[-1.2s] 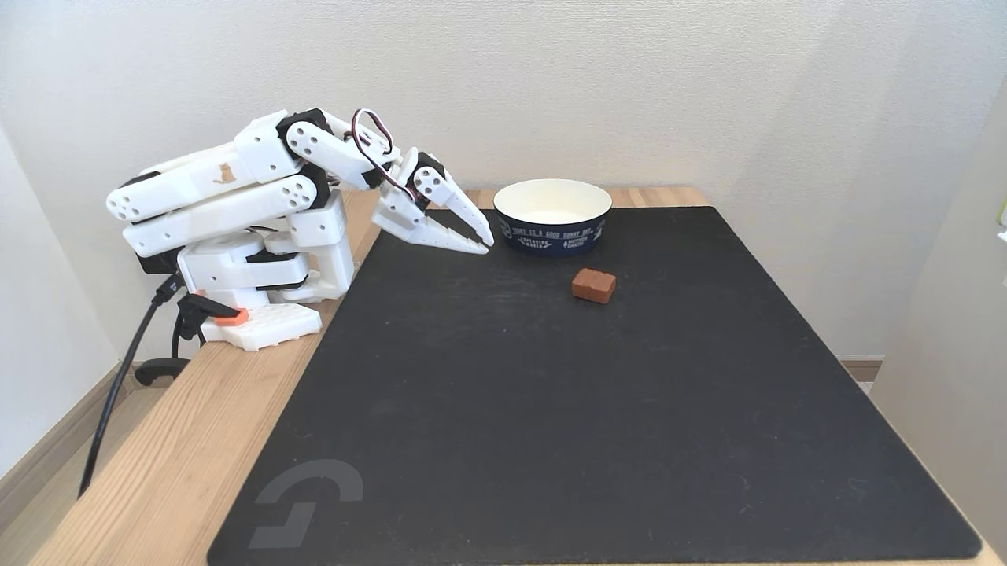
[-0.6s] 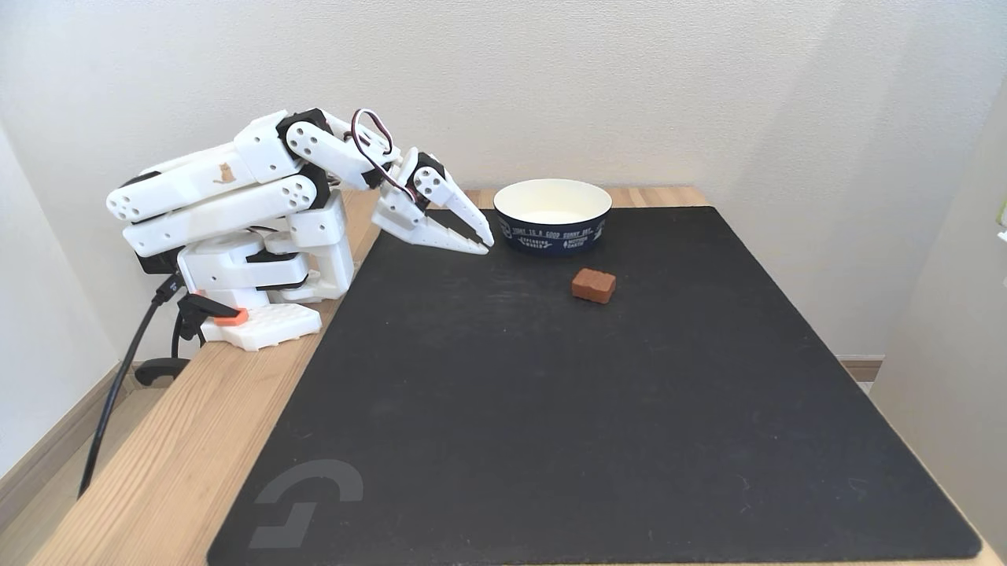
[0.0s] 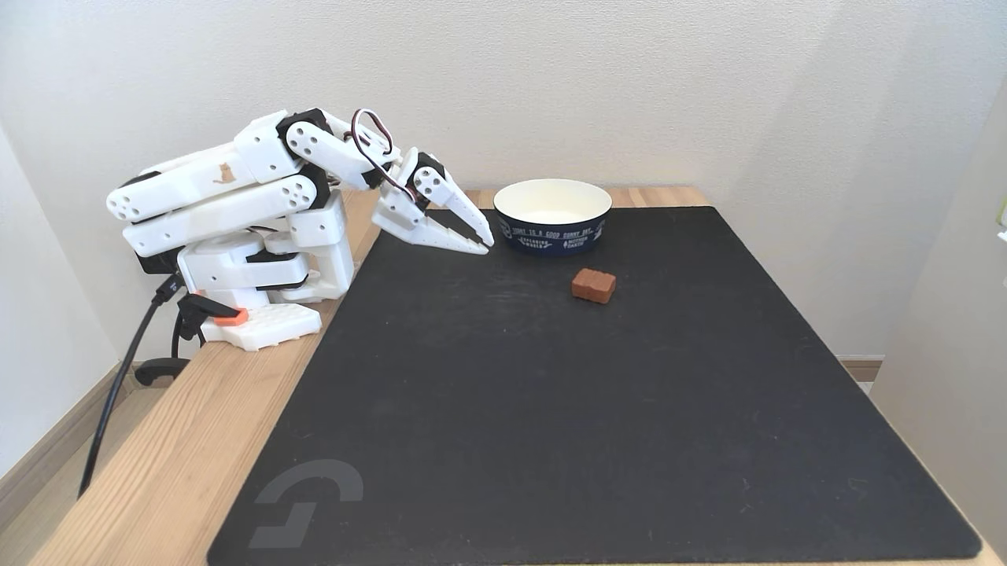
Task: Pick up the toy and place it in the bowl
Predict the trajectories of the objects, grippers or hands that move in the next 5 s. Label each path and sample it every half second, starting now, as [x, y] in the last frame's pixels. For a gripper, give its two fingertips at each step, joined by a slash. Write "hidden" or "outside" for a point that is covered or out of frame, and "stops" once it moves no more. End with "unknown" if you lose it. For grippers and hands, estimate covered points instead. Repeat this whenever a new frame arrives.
brown toy block: [593, 286] [593, 286] [593, 286] [593, 286] [593, 286] [593, 286] [593, 287] [592, 288] [570, 185] [567, 178] [571, 202]
white robot gripper: [488, 252]/[493, 244] [488, 252]/[522, 204] [491, 264]/[542, 212] [533, 271]/[590, 227] [570, 288]/[616, 247] [577, 307]/[614, 269] [589, 305]/[622, 270] [587, 303]/[607, 283] [567, 200]/[585, 177] [564, 180]/[577, 162] [566, 187]/[575, 176]

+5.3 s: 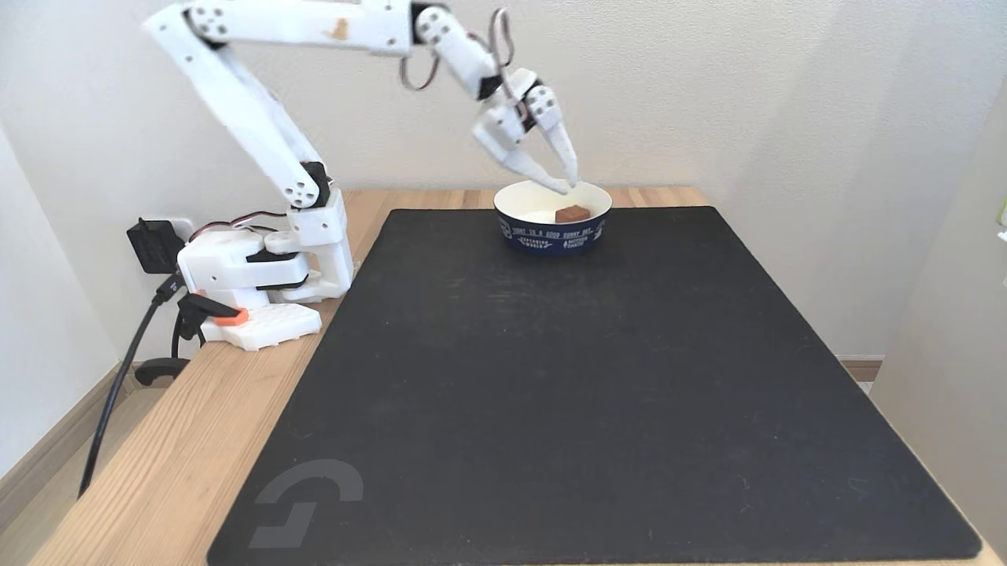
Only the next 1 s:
white robot gripper: [568, 192]/[574, 184] [530, 219]/[536, 212] [500, 241]/[505, 234]

